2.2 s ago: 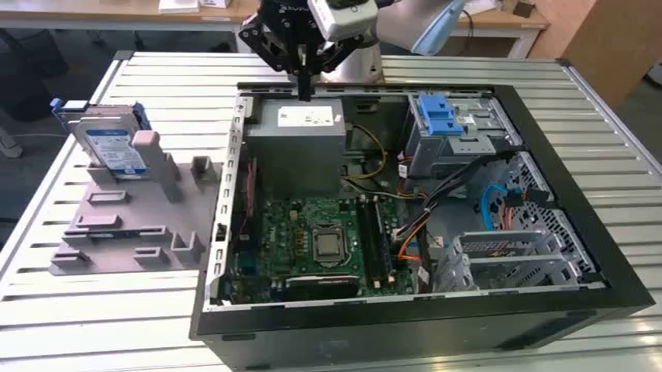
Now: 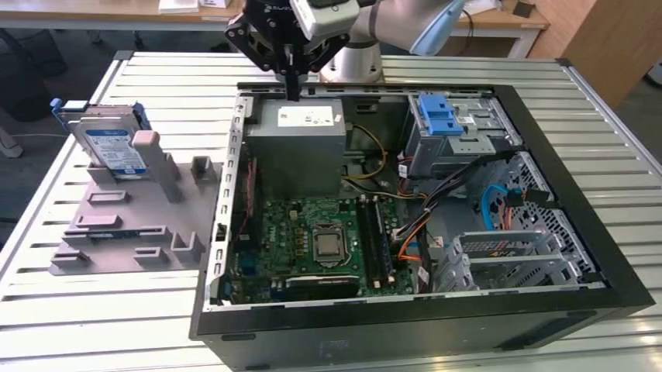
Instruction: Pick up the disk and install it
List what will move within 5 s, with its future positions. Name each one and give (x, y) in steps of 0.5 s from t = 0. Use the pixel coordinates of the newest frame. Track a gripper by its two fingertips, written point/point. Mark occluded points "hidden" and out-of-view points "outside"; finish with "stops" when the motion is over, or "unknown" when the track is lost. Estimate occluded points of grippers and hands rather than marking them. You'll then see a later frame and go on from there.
gripper: (296, 99)/(295, 99) (291, 99)/(291, 99) (287, 99)/(287, 99) (283, 99)/(283, 99) (279, 99)/(279, 99) (275, 99)/(275, 99) (271, 99)/(270, 99) (267, 98)/(266, 98) (262, 98)/(262, 98) (257, 96)/(256, 96) (246, 93)/(245, 93)

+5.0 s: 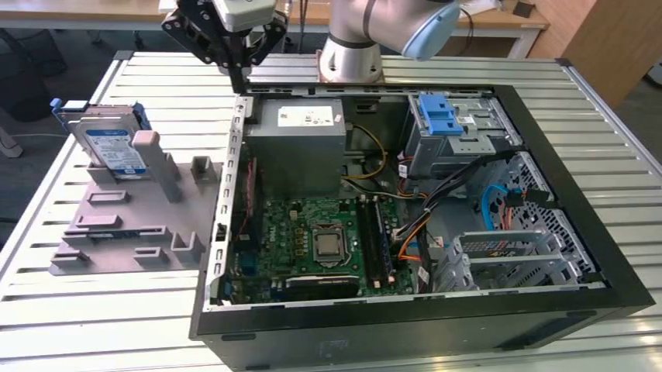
gripper: (246, 93)/(245, 93) (233, 92)/(232, 92) (223, 91)/(223, 91) (215, 90)/(215, 90) (207, 90)/(207, 90) (200, 89)/(200, 89) (193, 88)/(192, 88) (186, 87)/(185, 87) (178, 86)/(178, 86) (170, 86)/(170, 86) (163, 85)/(163, 85)

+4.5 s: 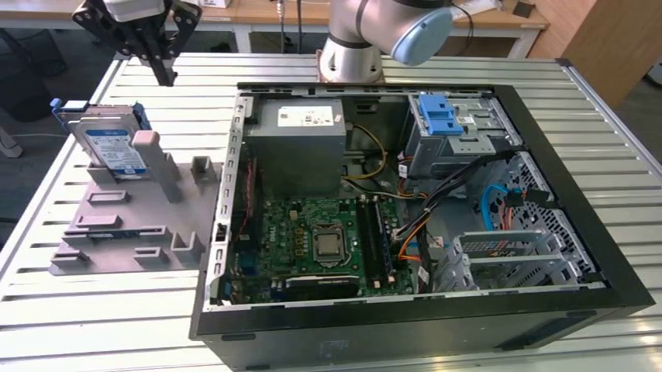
gripper: (170, 86)/(170, 86) (163, 85)/(163, 85) (155, 84)/(155, 84) (142, 82)/(142, 82) (127, 81)/(127, 81) (113, 82)/(112, 82) (107, 84)/(106, 84) (96, 85)/(95, 85) (86, 86)/(85, 86) (77, 86)/(77, 86) (71, 86)/(70, 86)

